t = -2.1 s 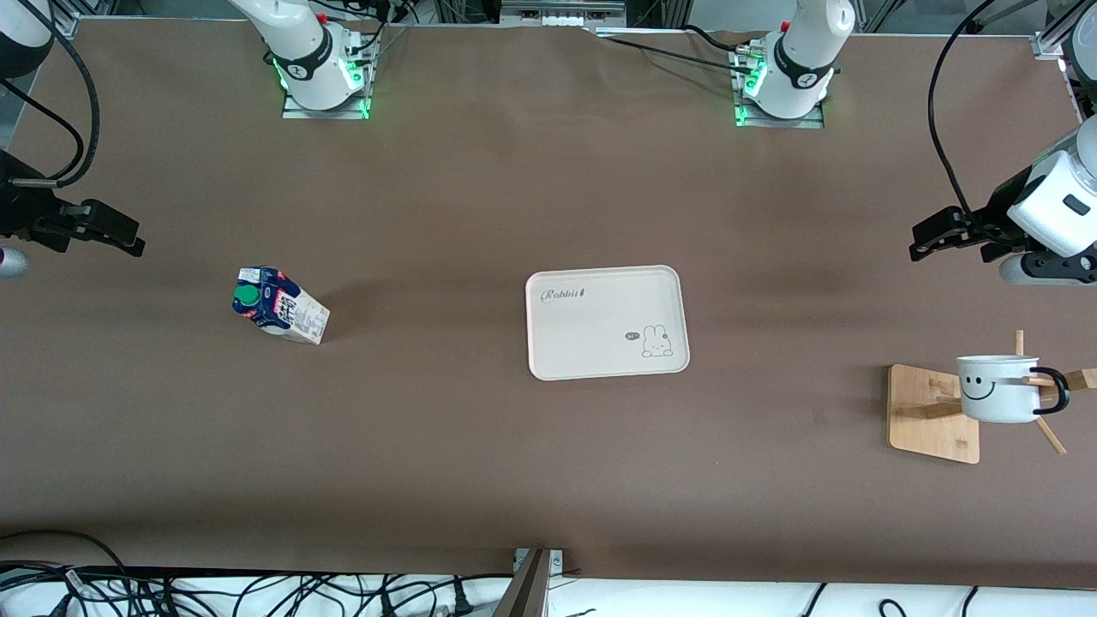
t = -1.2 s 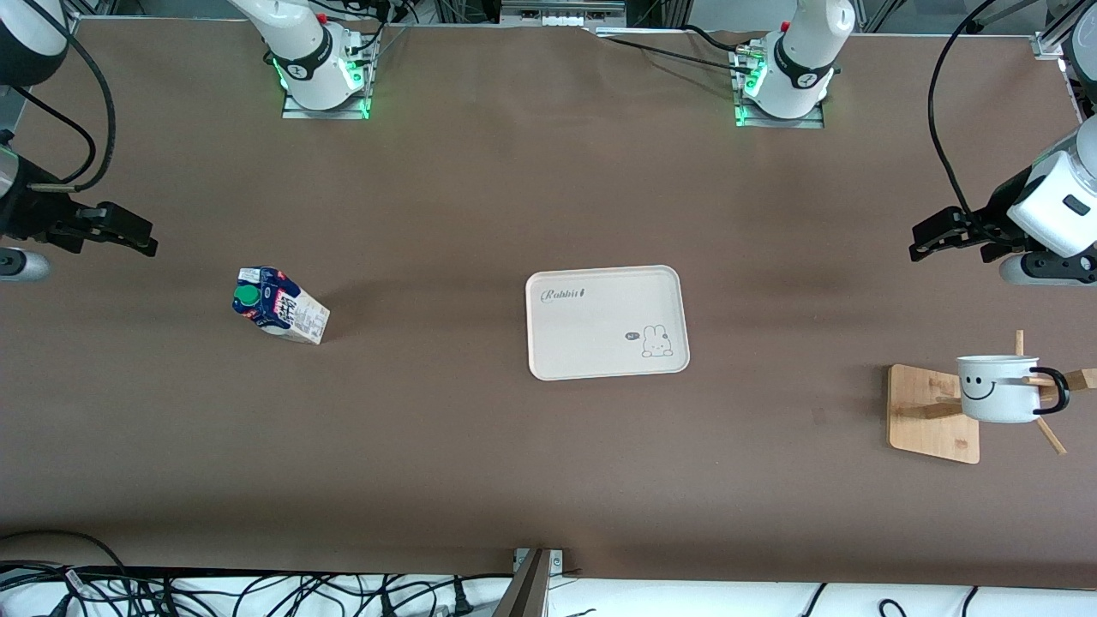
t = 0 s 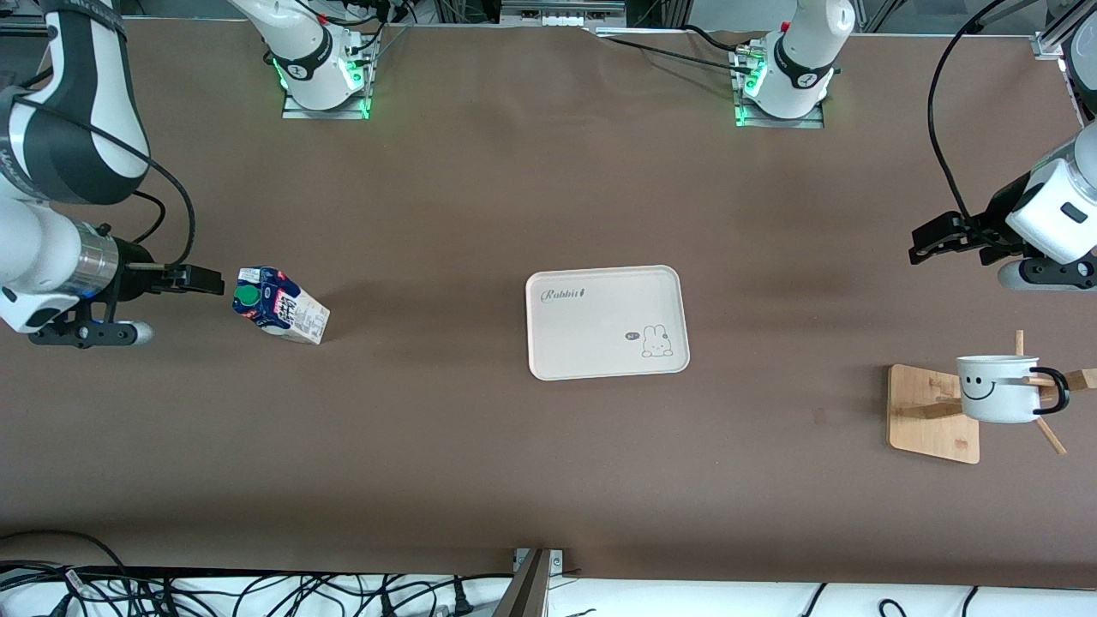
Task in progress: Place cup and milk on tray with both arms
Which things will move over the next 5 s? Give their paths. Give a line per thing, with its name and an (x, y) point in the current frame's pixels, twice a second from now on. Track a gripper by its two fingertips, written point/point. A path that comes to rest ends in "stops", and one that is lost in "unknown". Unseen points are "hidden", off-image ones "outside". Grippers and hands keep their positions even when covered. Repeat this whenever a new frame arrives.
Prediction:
robot's left gripper: (913, 258)/(978, 260) (917, 291)/(981, 290) (925, 311)/(986, 308) (923, 309)/(984, 306) (931, 339)/(989, 335) (938, 367)/(996, 362) (922, 373)/(979, 369) (933, 375)/(979, 372) (951, 375)/(991, 372) (944, 378)/(970, 376) (949, 379)/(965, 378)
robot's right gripper: (161, 287)/(218, 288) (179, 295)/(234, 296) (193, 301)/(245, 302) (199, 304)/(251, 306) (217, 302)/(268, 306) (224, 301)/(275, 305) (224, 293)/(274, 297) (217, 290)/(267, 295) (217, 289)/(267, 293) (227, 285)/(276, 289) (253, 286)/(277, 288)

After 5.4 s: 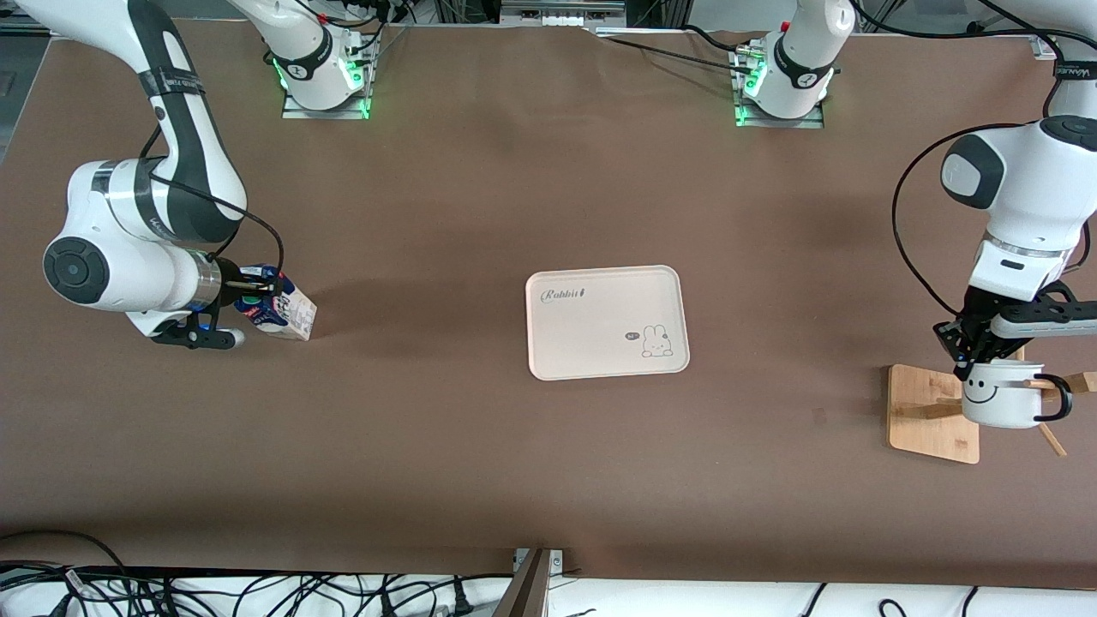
blue and white milk carton: (274, 303) (309, 298) (343, 293) (379, 288) (418, 284) (457, 280) (497, 267) (525, 283) (547, 304) (564, 293) (556, 292)
white smiley mug: (1006, 392) (996, 395) (985, 398) (966, 389) (930, 358) (895, 327) (869, 302) (853, 288) (847, 281) stops
robot's left gripper: (961, 380)/(966, 379) (961, 380)/(967, 379) (953, 381)/(958, 380) (921, 381)/(927, 382) (885, 365)/(891, 366) (861, 301)/(866, 302) (849, 267)/(854, 268) (836, 254)/(841, 255) (830, 247)/(835, 248) stops
robot's right gripper: (256, 286)/(274, 288) (251, 287)/(270, 288) (279, 277)/(299, 276) (362, 240)/(383, 235) (429, 229)/(450, 225) (466, 248)/(487, 245) (480, 235)/(501, 231) (510, 248)/(530, 243) (534, 275)/(553, 270) (549, 261)/(568, 257) (541, 265)/(560, 261)

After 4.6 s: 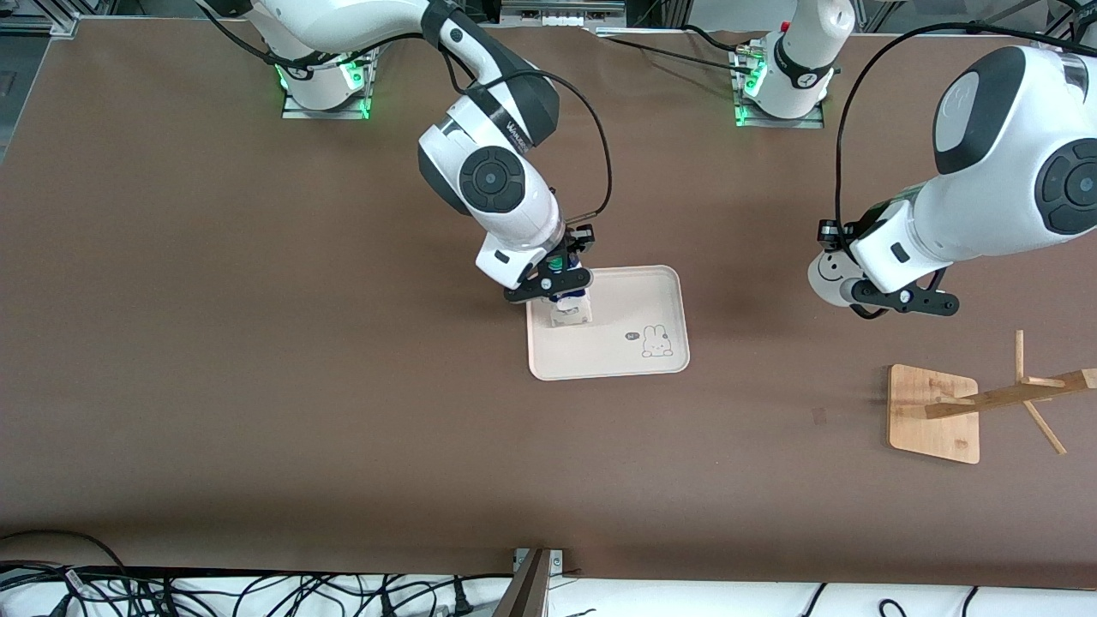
robot's left gripper: (827, 246)/(833, 247) (828, 249)/(833, 250) (828, 248)/(833, 249) (828, 248)/(833, 249) (826, 249)/(832, 250) (804, 255)/(810, 256) (731, 254)/(736, 254) (681, 269)/(685, 270) (651, 294)/(656, 295) (642, 298)/(647, 299) (636, 298)/(644, 299)
robot's right gripper: (550, 260)/(569, 255) (538, 267)/(558, 264) (538, 268)/(557, 265) (522, 270)/(570, 261) (524, 268)/(574, 262) (491, 237)/(549, 236) (323, 254)/(387, 264) (213, 267)/(280, 279) (133, 274)/(198, 292) (95, 273)/(161, 289) (74, 274)/(145, 284)

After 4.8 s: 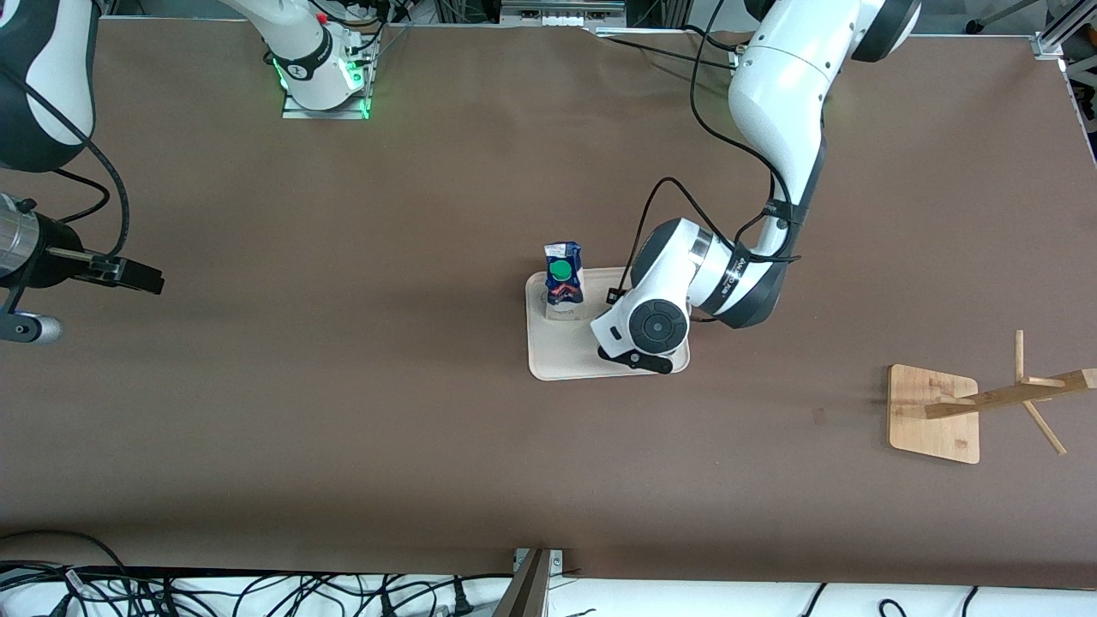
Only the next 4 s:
robot's left gripper: (637, 298)/(641, 299) (627, 296)/(654, 302) (628, 307)/(671, 313) (715, 344)/(770, 341) (849, 310)/(908, 302) (897, 240)/(962, 232) (909, 235)/(977, 236) (912, 236)/(981, 239) (917, 237)/(986, 239)
robot's right gripper: (89, 273)/(157, 286) (57, 271)/(128, 281) (49, 274)/(119, 280) (53, 268)/(121, 272) (53, 264)/(122, 269) (65, 265)/(135, 268) (60, 265)/(130, 269) (59, 263)/(129, 268) (66, 253)/(134, 258)

